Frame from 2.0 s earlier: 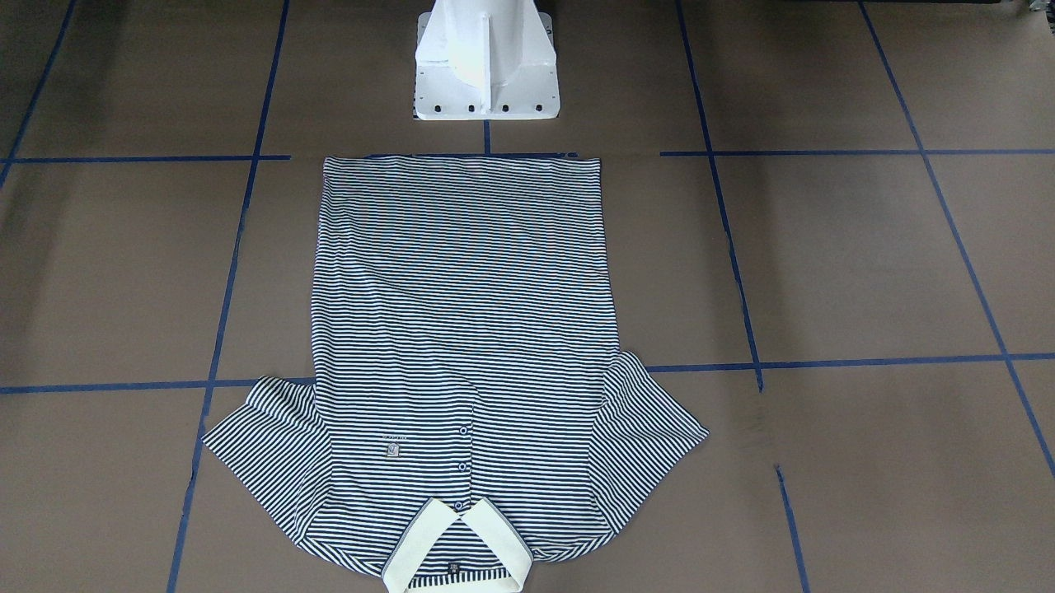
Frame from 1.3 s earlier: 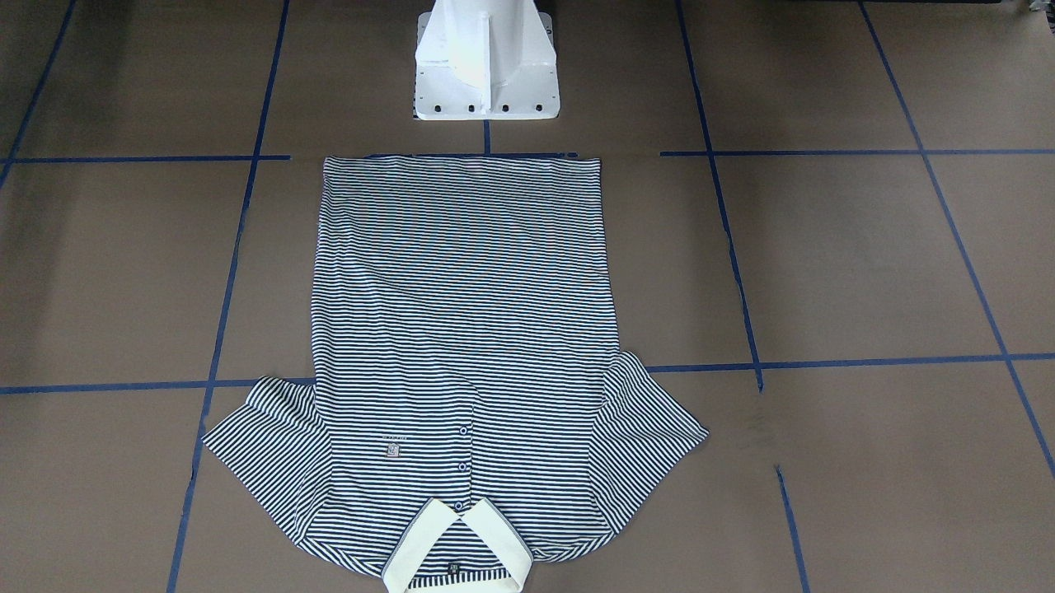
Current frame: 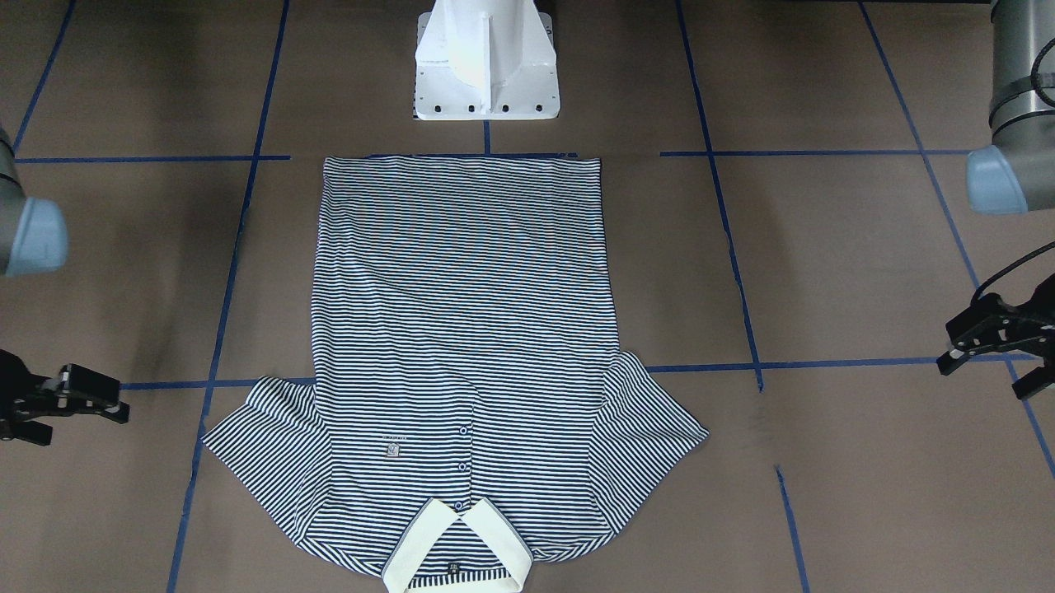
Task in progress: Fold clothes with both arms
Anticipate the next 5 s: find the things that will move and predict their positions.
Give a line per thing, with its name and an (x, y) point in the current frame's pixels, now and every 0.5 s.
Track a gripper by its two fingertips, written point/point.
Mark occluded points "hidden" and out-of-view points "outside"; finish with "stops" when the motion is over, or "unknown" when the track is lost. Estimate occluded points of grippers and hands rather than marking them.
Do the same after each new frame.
robot's left gripper: (991, 397)/(921, 374) (949, 408)/(878, 387) (941, 404)/(870, 384) (939, 402)/(868, 381) (938, 401)/(867, 381) (936, 402)/(865, 381) (935, 401)/(864, 380) (938, 400)/(867, 378) (934, 400)/(864, 379) (919, 401)/(850, 383) (780, 397)/(720, 397)
robot's right gripper: (157, 424)/(85, 442) (244, 435)/(179, 445) (245, 438)/(181, 445) (238, 438)/(182, 445) (231, 439)/(195, 444) (213, 446)/(212, 446) (253, 424)/(253, 424) (338, 446)/(337, 447) (379, 476)/(373, 477) (414, 464)/(358, 478) (406, 403)/(337, 412)

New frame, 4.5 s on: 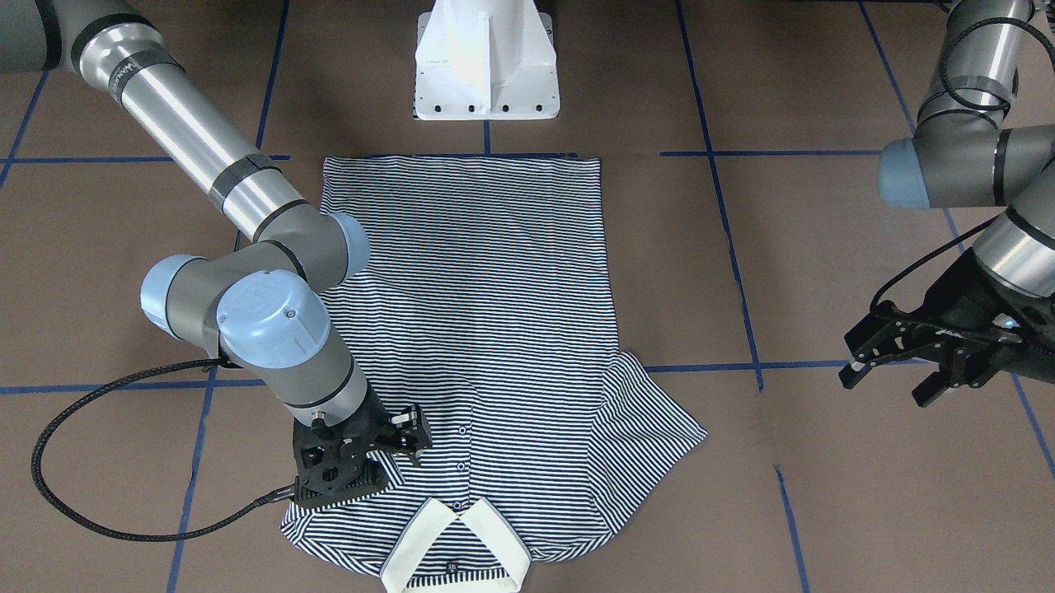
robot's left gripper: (912, 402)/(844, 384) (768, 396)/(709, 398) (722, 406)/(667, 418) (727, 428)/(673, 442) (719, 428)/(666, 441) (709, 431)/(667, 440) (677, 438)/(675, 438) (612, 421)/(611, 421) (547, 438)/(545, 438) (539, 448)/(528, 451) (548, 415)/(488, 423)
robot's right gripper: (416, 461)/(357, 475) (402, 397)/(332, 406) (371, 361)/(302, 365) (372, 359)/(303, 362) (371, 360)/(302, 363) (369, 361)/(300, 364) (366, 362)/(297, 365) (363, 364)/(294, 366) (361, 365)/(293, 368) (362, 364)/(294, 367) (360, 352)/(293, 354)

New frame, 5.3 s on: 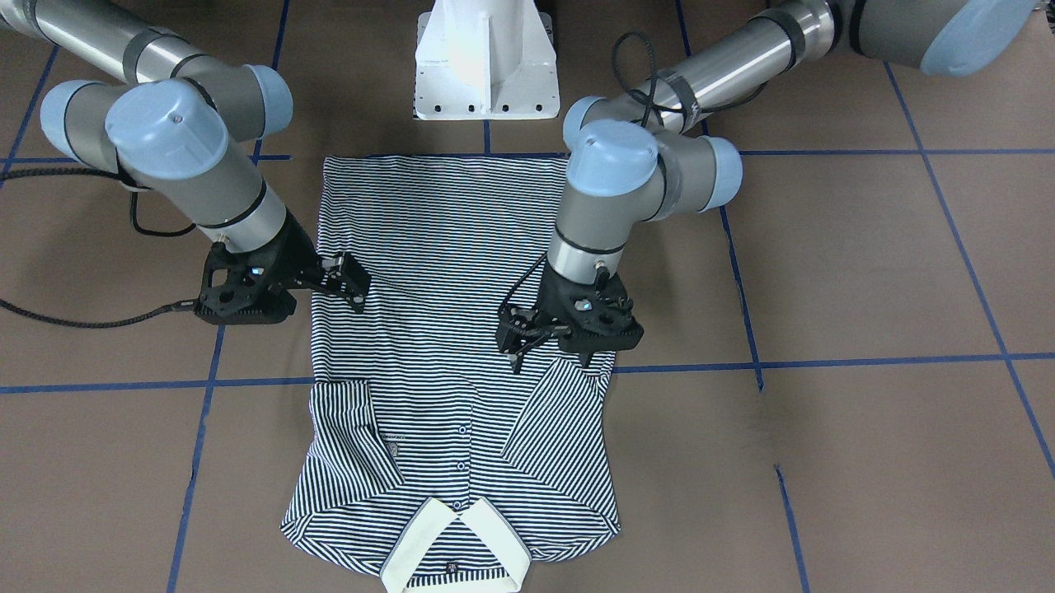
robot's left gripper: (579, 365)/(516, 369) (640, 267)/(577, 265) (642, 246)/(578, 240) (635, 242)/(571, 235) (633, 241)/(569, 234) (634, 241)/(571, 234) (635, 242)/(572, 236) (628, 222)/(571, 223) (608, 167)/(562, 181) (608, 149)/(565, 166) (610, 151)/(567, 169)
robot's right gripper: (360, 309)/(298, 311) (360, 216)/(306, 215) (356, 181)/(306, 177) (357, 175)/(307, 171) (359, 174)/(310, 170) (353, 173)/(323, 170) (339, 166)/(338, 166) (337, 162)/(335, 162) (330, 163)/(329, 163) stops

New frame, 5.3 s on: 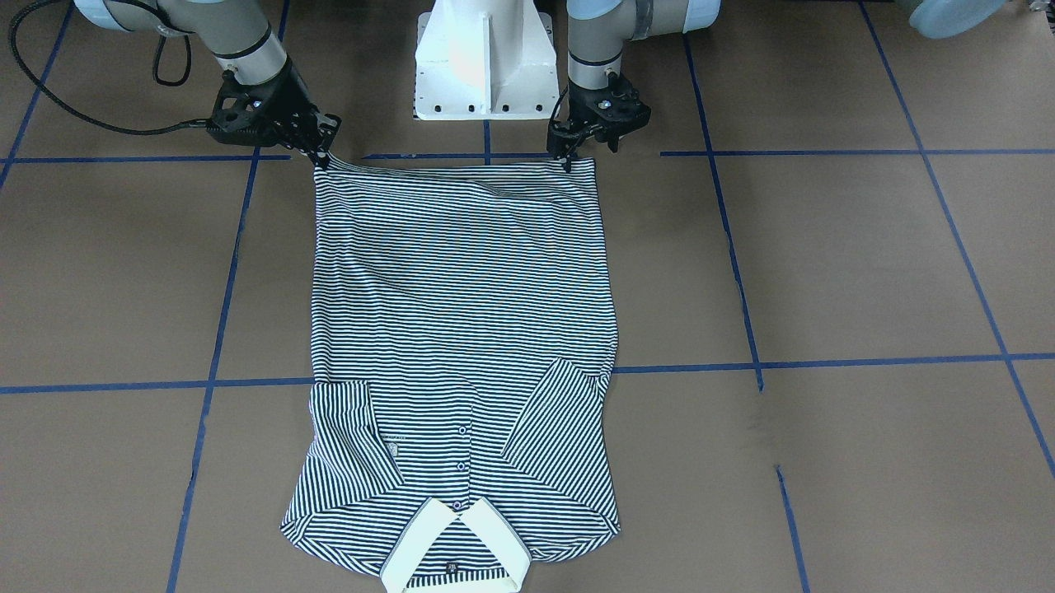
striped polo shirt: (460, 376) (460, 376) (460, 376) (460, 376) (460, 376) (460, 370) (460, 354) (460, 338) (472, 261) (474, 269) (473, 299)
robot's left gripper: (609, 152)/(566, 170) (607, 153)/(566, 170) (605, 155)/(566, 171) (605, 156)/(566, 172) (600, 161)/(571, 173) (583, 168)/(582, 168) (577, 155)/(576, 156) (582, 103)/(581, 103) (591, 34)/(590, 34) (592, 37)/(591, 37) (599, 122)/(598, 122)
robot's right gripper: (326, 166)/(325, 166) (326, 166)/(324, 166) (326, 166)/(324, 166) (325, 167)/(324, 166) (325, 166)/(323, 166) (324, 166)/(323, 166) (325, 161)/(323, 161) (333, 117)/(332, 117) (354, 50)/(352, 50) (348, 79)/(346, 79) (330, 173)/(329, 174)

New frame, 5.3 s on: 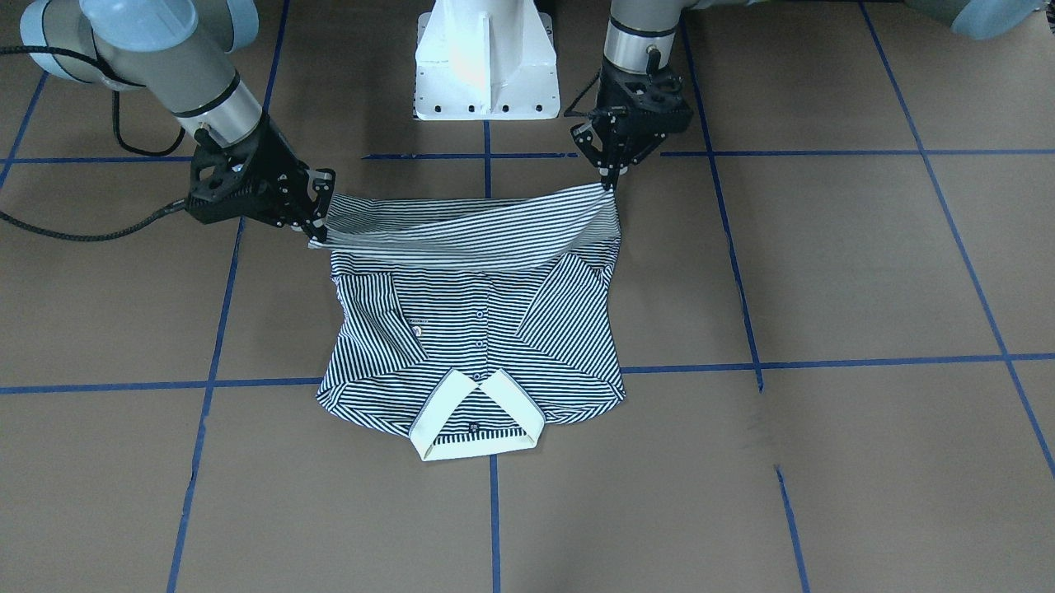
striped polo shirt: (473, 315) (474, 321) (474, 328) (475, 334) stops
robot's left gripper: (608, 186)/(606, 186) (649, 272)/(648, 272) (653, 303)/(652, 303) (631, 340)/(630, 340) (643, 365)/(642, 366) (649, 371)/(648, 371) (641, 370)/(640, 370) (657, 362)/(617, 371) (667, 356)/(610, 369) (661, 350)/(604, 362) (650, 334)/(592, 342)
robot's right gripper: (325, 235)/(323, 235) (316, 319)/(314, 319) (314, 372)/(312, 372) (320, 386)/(318, 386) (322, 393)/(320, 393) (322, 404)/(320, 405) (326, 405)/(324, 405) (334, 404)/(314, 406) (349, 399)/(288, 405) (358, 379)/(297, 384) (358, 291)/(304, 289)

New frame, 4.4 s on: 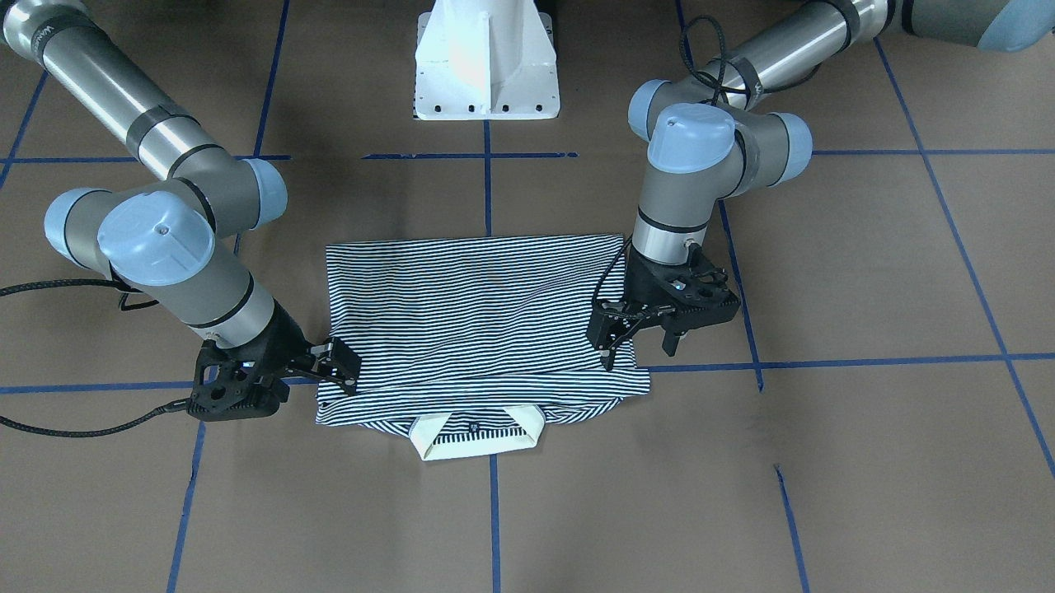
striped polo shirt: (478, 336) (478, 336) (478, 336) (478, 336) (478, 336) (478, 336) (460, 313) (420, 259) (384, 211) stops
robot's left gripper: (665, 354)/(607, 366) (651, 335)/(592, 344) (648, 332)/(590, 341) (644, 330)/(587, 339) (643, 329)/(586, 338) (641, 326)/(584, 335) (639, 324)/(582, 333) (636, 316)/(577, 323) (634, 311)/(577, 318) (614, 278)/(558, 284) (561, 188)/(516, 206)
robot's right gripper: (353, 391)/(291, 397) (357, 306)/(302, 306) (370, 268)/(318, 264) (373, 260)/(322, 255) (370, 260)/(320, 253) (355, 259)/(336, 257) (330, 238)/(330, 238) (312, 165)/(312, 165) (315, 85)/(313, 85) (337, 89)/(299, 83) (340, 124)/(291, 119)

